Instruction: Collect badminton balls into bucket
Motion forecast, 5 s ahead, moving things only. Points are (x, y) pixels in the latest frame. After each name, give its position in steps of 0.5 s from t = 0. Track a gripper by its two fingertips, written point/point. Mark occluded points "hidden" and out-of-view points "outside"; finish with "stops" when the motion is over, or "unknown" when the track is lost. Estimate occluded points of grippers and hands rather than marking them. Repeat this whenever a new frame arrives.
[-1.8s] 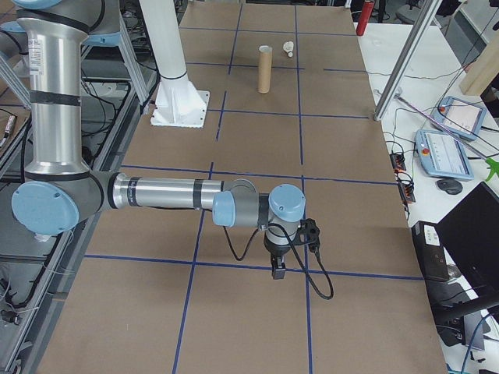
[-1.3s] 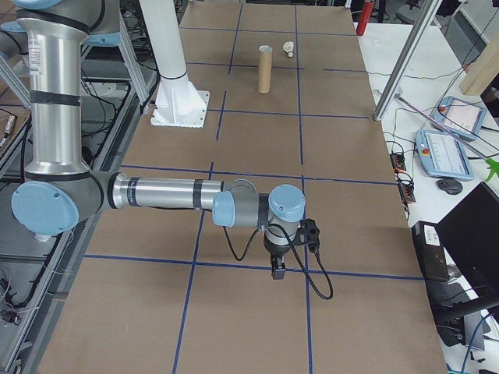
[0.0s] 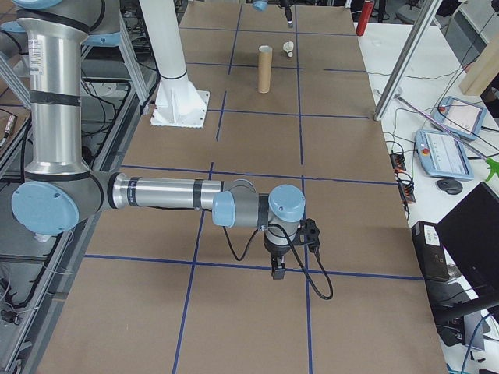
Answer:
white shuttlecock: (288, 48) (288, 48) (288, 48) (288, 49) (287, 48) (285, 45) (283, 41) (282, 33) (281, 20) (279, 16) (275, 20)
right black gripper: (291, 27)/(291, 24) (290, 35)/(290, 32) (290, 43)/(289, 40) (289, 46)/(288, 43) (288, 46)/(287, 43) (287, 42)/(286, 40) (285, 39)/(285, 37) (284, 32)/(284, 29) (284, 20)/(284, 17) (282, 16)/(282, 14) (278, 21)/(278, 19)

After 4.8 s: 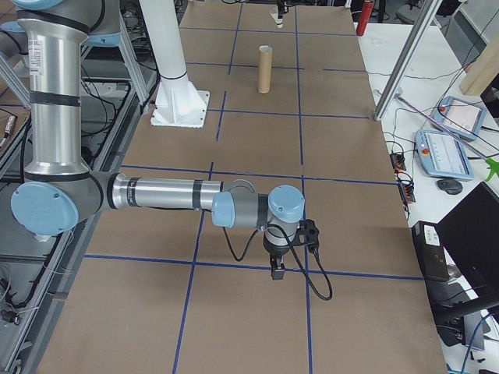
white shuttlecock: (277, 18) (273, 24) (269, 31) (266, 36) (265, 39) (264, 41) (265, 50) stops
right black gripper: (280, 19)/(280, 16) (276, 25)/(276, 23) (272, 32)/(272, 30) (269, 38)/(269, 35) (267, 40)/(267, 37) (266, 42)/(266, 40) (267, 46)/(268, 43) (278, 42)/(279, 38) (287, 37)/(288, 34) outside outside

